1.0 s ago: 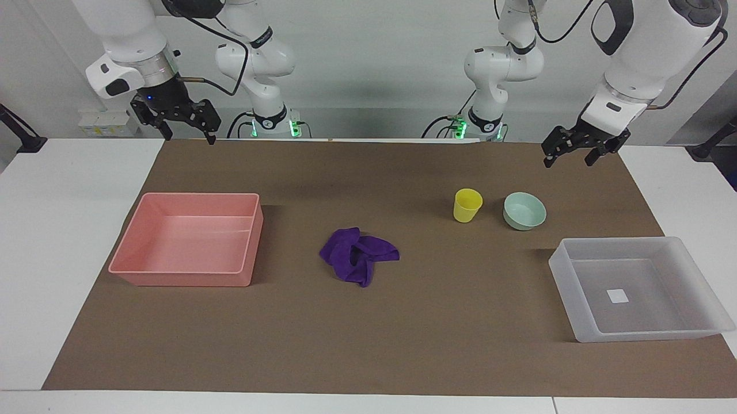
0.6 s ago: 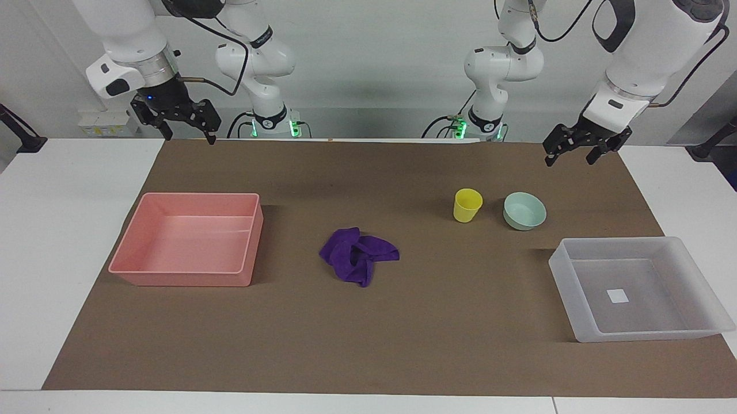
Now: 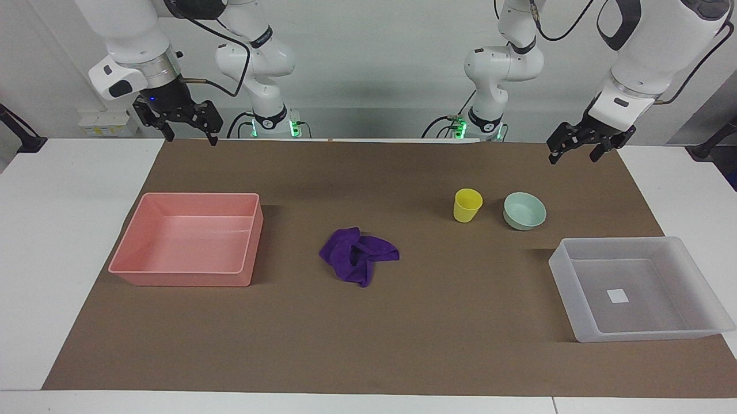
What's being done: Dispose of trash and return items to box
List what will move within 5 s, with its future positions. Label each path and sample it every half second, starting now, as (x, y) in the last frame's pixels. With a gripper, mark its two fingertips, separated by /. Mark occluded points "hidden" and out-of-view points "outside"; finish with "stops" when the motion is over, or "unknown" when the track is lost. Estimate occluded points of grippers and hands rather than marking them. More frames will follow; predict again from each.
purple cloth: (358, 255) (358, 255) (358, 255) (358, 255) (359, 256) (347, 252) (290, 234) (222, 220) (179, 224) (195, 241) (208, 248)
pale green bowl: (524, 210) (524, 210) (524, 210) (524, 210) (532, 207) (567, 198) (611, 215) (625, 261) (626, 279) (617, 284) (618, 285)
robot's left gripper: (556, 160)/(593, 158) (551, 176)/(583, 171) (540, 204)/(568, 201) (534, 210)/(554, 209) (537, 214)/(538, 214) (578, 198)/(579, 198) (643, 218)/(644, 218) (649, 276)/(650, 276) (639, 278)/(640, 278) (644, 276)/(666, 272) (599, 212)/(634, 212)
robot's right gripper: (177, 143)/(217, 146) (233, 170)/(272, 171) (316, 225)/(350, 225) (336, 249)/(368, 249) (345, 254)/(358, 254) (340, 242)/(342, 242) (295, 205)/(297, 205) (211, 190)/(212, 191) (162, 209)/(164, 209) (191, 234)/(192, 234) (190, 237)/(214, 238)

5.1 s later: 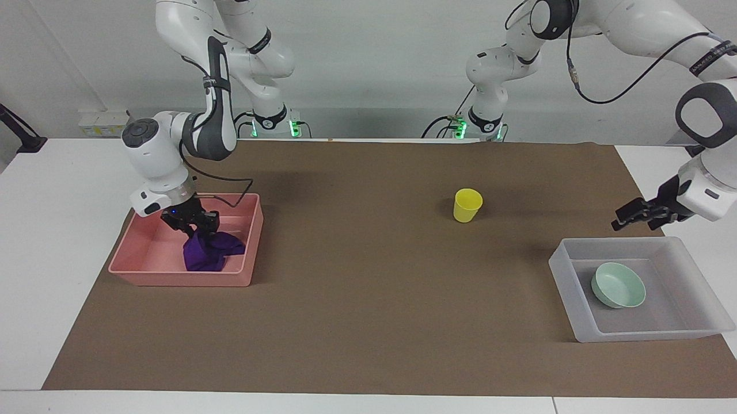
yellow cup: (468, 205) (468, 205) (468, 204) (475, 204) (507, 203) (578, 227) (635, 270) (632, 282) stops
robot's left gripper: (575, 203)/(609, 204) (489, 197)/(520, 200) (476, 204)/(502, 206) (482, 208)/(485, 208) (532, 200)/(533, 200) (630, 216)/(631, 215) (645, 268)/(646, 268) (640, 274)/(647, 269) (648, 260)/(671, 248) (574, 191)/(611, 185) (554, 175)/(591, 170)
robot's right gripper: (188, 235)/(218, 236) (203, 203)/(240, 205) (177, 151)/(217, 155) (169, 125)/(211, 128) (168, 130)/(210, 131) stops

